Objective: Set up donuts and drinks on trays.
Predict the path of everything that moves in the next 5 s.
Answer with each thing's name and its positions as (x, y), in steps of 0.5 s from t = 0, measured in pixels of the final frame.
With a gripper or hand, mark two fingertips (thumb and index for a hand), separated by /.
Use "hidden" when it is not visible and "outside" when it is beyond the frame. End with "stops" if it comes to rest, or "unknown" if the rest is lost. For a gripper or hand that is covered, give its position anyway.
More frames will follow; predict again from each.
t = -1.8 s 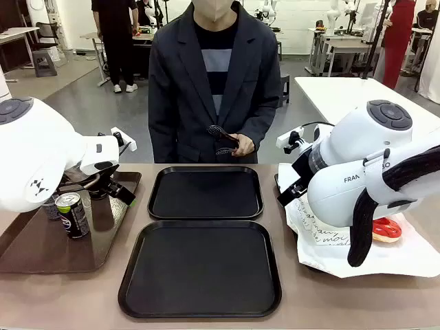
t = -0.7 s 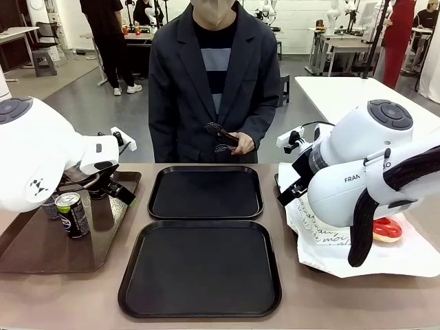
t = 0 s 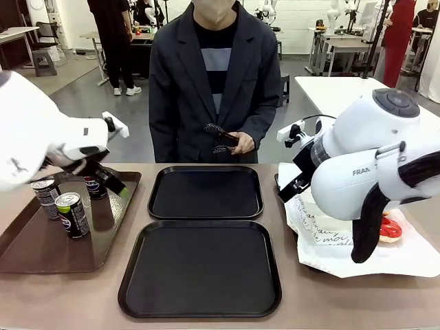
yellow glazed donut: hidden hidden (349, 188) (349, 188) (349, 188) (349, 188) (349, 188) (349, 188) (349, 187) (351, 171) (351, 156)
metal tongs: (224, 139) (224, 139) (225, 139) (225, 139) (225, 140) (225, 140) (256, 142) (353, 147) (355, 162) (353, 156) (349, 150)
hand on the right: (229, 133)/(232, 153) (229, 133)/(231, 153) (229, 133)/(231, 153) (230, 134)/(232, 154) (229, 135)/(231, 154) (229, 135)/(231, 154) (261, 137)/(266, 153) (346, 140)/(362, 146) (351, 153)/(368, 156) (348, 147)/(364, 151) (342, 142)/(357, 146)
robot's left gripper: (122, 193)/(101, 177) (59, 189)/(41, 170) (49, 194)/(33, 174) (24, 195)/(12, 204) outside outside outside outside outside outside (37, 140)/outside
robot's right gripper: (306, 183)/(282, 199) (337, 187)/(312, 206) (350, 191)/(325, 211) (372, 194)/(352, 190) (429, 206)/(431, 184) outside outside stops

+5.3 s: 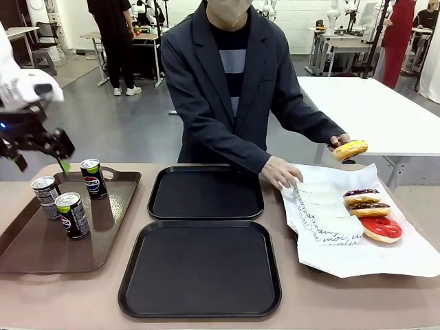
black Pepsi can: (73, 215) (73, 215) (73, 215) (73, 215) (73, 215) (73, 215) (73, 215) (72, 215) (68, 213) (50, 202) (40, 197)
yellow glazed donut: (350, 150) (316, 141) (256, 136) (205, 140) (210, 153) (228, 182) (237, 195) stops
white paper donut holder: (314, 192) (267, 171) (221, 156) (203, 155) (211, 163) (229, 188) (236, 200) stops
metal tongs: (344, 150) (320, 142) (279, 134) (245, 131) (259, 125) (272, 121) (272, 122) (260, 123) (254, 125) (267, 127) (289, 128)
hand on the left: (301, 176)/(301, 182) (253, 161)/(252, 173) (208, 146)/(208, 157) (189, 143)/(190, 154) (195, 152)/(199, 163) (212, 178)/(214, 191) (193, 168)/(192, 178) outside outside (180, 142)/(175, 151) (242, 154)/(236, 163)
hand on the right: (333, 142)/(346, 144) (316, 138)/(320, 145) (284, 131)/(281, 143) (256, 127)/(252, 139) (267, 128)/(261, 141) (274, 128)/(268, 139) (270, 129)/(263, 140) (258, 132)/(252, 143) (253, 133)/(246, 145) (262, 132)/(262, 143) (278, 130)/(282, 141)
robot's left gripper: (65, 169)/(26, 168) (78, 201)/(41, 200) (77, 200)/(40, 199) (84, 202)/(47, 201) (91, 206)/(56, 204) (91, 211)/(56, 210) (90, 214)/(57, 213) (84, 216)/(66, 216) (80, 216)/(68, 215) (65, 196)/(39, 195) (57, 196)/(31, 196)

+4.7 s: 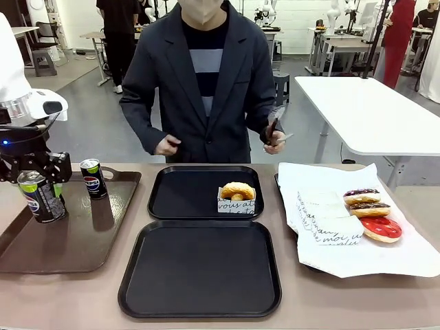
black Pepsi can: (40, 197) (41, 198) (73, 183) (116, 174) (99, 194) (77, 208) (121, 189) (153, 180) (162, 183) (128, 196) (80, 215)
dark glazed donut with white sprinkles: (362, 199) (362, 199) (362, 199) (362, 199) (362, 199) (347, 187) (312, 158) (256, 136) (219, 137) (223, 146) (237, 237)
white paper donut holder: (320, 204) (320, 204) (303, 183) (257, 164) (206, 151) (194, 146) (202, 149) (210, 151) (216, 151) (225, 160) (238, 250)
metal tongs: (276, 128) (297, 128) (315, 133) (341, 146) (367, 164) (367, 164) (334, 144) (284, 130) (251, 129) (266, 115) (288, 109)
hand on the left: (180, 142)/(175, 151) (283, 162)/(277, 171) (278, 164)/(276, 175) (242, 156)/(241, 168) (193, 140)/(192, 153) (181, 134)/(182, 147) (189, 138)/(190, 149) (197, 140)/(199, 150) (202, 139)/(204, 148) (207, 146)/(209, 157) (218, 228)/(219, 247)
hand on the right: (269, 132)/(272, 142) (285, 129)/(289, 140) (300, 133)/(309, 142) (326, 141)/(342, 148) (358, 153)/(377, 161) (363, 152)/(378, 163) (337, 135)/(345, 146) (294, 123)/(295, 135) (263, 122)/(261, 133) (277, 116)/(274, 129) (287, 114)/(288, 127)
robot's left gripper: (58, 195)/(31, 194) (58, 196)/(31, 196) (81, 188)/(56, 187) (135, 170)/(114, 169) (129, 193)/(109, 188) (74, 216)/(55, 209) (127, 189)/(108, 185) (168, 179)/(150, 175) (174, 185)/(157, 181) (148, 196)/(130, 191) (78, 223)/(59, 213)

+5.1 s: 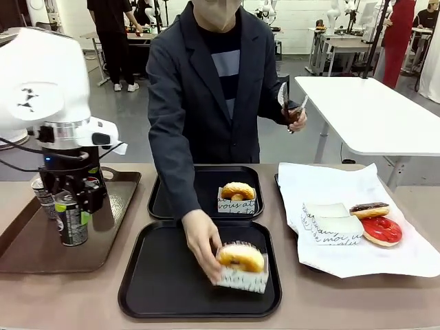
black Pepsi can: (71, 219) (85, 215) (87, 214) (142, 180) (174, 176) (187, 184) stops
dark glazed donut with white sprinkles: (240, 259) (241, 283) stops
chocolate glazed donut: (370, 212) (370, 212) (370, 212) (370, 212) (370, 212) (370, 212) (370, 212) (370, 212) (358, 197) (343, 178) (328, 159)
white paper donut holder: (241, 272) (243, 289) stops
metal tongs: (292, 109) (291, 110) (273, 113) (256, 112) (260, 114) (283, 121) (354, 151) (394, 178) (379, 176) (353, 165) (327, 155)
hand on the left: (221, 247)/(221, 269) (218, 258)/(208, 281) (170, 147)/(167, 153) outside outside outside outside outside outside outside (193, 146)/(190, 152)
hand on the right: (289, 114)/(291, 126) (287, 115)/(289, 129) (275, 122)/(272, 133) (261, 120)/(256, 132) (264, 122)/(257, 133) (282, 125)/(280, 137) (353, 142)/(369, 150) (397, 161)/(417, 172) (380, 161)/(399, 170) (350, 156)/(367, 162) (321, 151)/(335, 154)
robot's left gripper: (84, 223)/(66, 213) (99, 220)/(80, 210) (100, 219)/(82, 210) (154, 181)/(135, 175) (196, 178)/(179, 174) (199, 186)/(182, 181) (197, 190)/(180, 185) (199, 179)/(174, 172) (197, 181)/(169, 175) (198, 181)/(169, 174) (184, 172)/(154, 167)

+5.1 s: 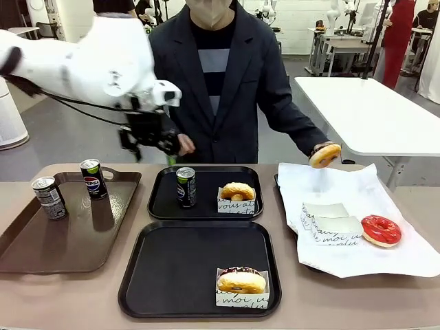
chocolate glazed donut: (324, 155) (322, 148) (319, 142) (322, 133) (272, 122) (214, 129) (211, 139) (218, 155) (224, 164) (230, 173) (232, 175)
white paper donut holder: (326, 216) (326, 216) (326, 216) (291, 154) (208, 146) (209, 150) (208, 151) (219, 162) (226, 169) (232, 177) (233, 179)
metal tongs: (322, 153) (317, 151) (313, 148) (316, 141) (282, 133) (250, 129) (247, 131) (278, 118) (277, 120) (276, 121) (268, 122)
hand on the left: (193, 146)/(190, 152) (249, 176)/(250, 185) (305, 206)/(309, 218) (273, 146)/(274, 160) (197, 133)/(194, 146) (197, 137)/(195, 148) (195, 138)/(194, 148) (206, 149)/(206, 160) (188, 155)/(187, 162) (171, 160)/(167, 164) outside
hand on the right: (315, 150)/(329, 153) (311, 149)/(323, 153) (307, 148)/(317, 153) (310, 143)/(317, 151) (286, 135)/(285, 146) (263, 124)/(260, 134) (259, 123)/(256, 133) (274, 126)/(274, 138) (271, 125)/(272, 138) (269, 125)/(271, 139) (260, 126)/(263, 140)
robot's left gripper: (170, 165)/(140, 161) (114, 162)/(79, 163) (80, 163)/(45, 169) (79, 161)/(44, 167) (79, 161)/(43, 167) (62, 167)/(26, 168) (58, 176)/(23, 175) (62, 185)/(28, 184) (65, 189)/(31, 189) (65, 194)/(31, 195) (55, 199)/(46, 200)

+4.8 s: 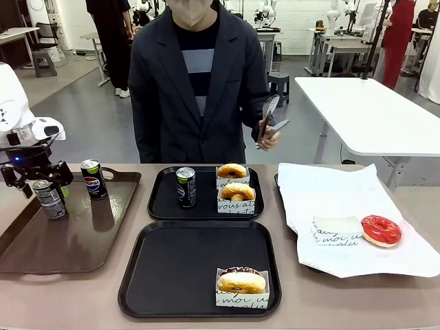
black Pepsi can: (49, 198) (50, 198) (48, 195) (30, 180) (14, 169) (33, 172) (50, 177) (62, 189) (80, 194) (106, 196) (151, 205)
red glazed donut: (380, 231) (380, 231) (380, 231) (380, 231) (380, 231) (380, 231) (380, 231) (380, 231) (350, 194) (291, 137) (214, 114)
white paper donut holder: (337, 231) (337, 231) (337, 231) (337, 231) (337, 231) (321, 201) (295, 172) (227, 144) (202, 136) (205, 139) (209, 135)
metal tongs: (270, 122) (266, 122) (270, 124) (286, 129) (299, 131) (307, 133) (320, 143) (350, 182) (342, 173) (302, 134) (252, 113)
hand on the left: outside outside outside (216, 147)/(211, 155) (298, 182)/(291, 190) (296, 177)/(291, 187) (280, 167)/(277, 179) (211, 137)/(213, 148) (185, 126)/(189, 138) (189, 127)/(193, 139) (192, 125)/(197, 135)
hand on the right: (261, 126)/(265, 140) (258, 125)/(261, 140) (262, 127)/(265, 141) (275, 131)/(280, 142) (284, 131)/(291, 142) (290, 131)/(300, 142) (300, 136)/(313, 146) (326, 165)/(344, 173) (324, 159)/(342, 166) (300, 130)/(312, 136) (266, 108)/(263, 120)
robot's left gripper: (62, 197)/(36, 198) (59, 197)/(43, 197) (62, 196)/(42, 196) (42, 173)/(19, 174) (27, 165)/(1, 165) (28, 166)/(3, 167) (72, 176)/(50, 175) (81, 192)/(61, 187) (80, 195)/(60, 189) (118, 196)/(100, 189) (159, 206)/(143, 198)

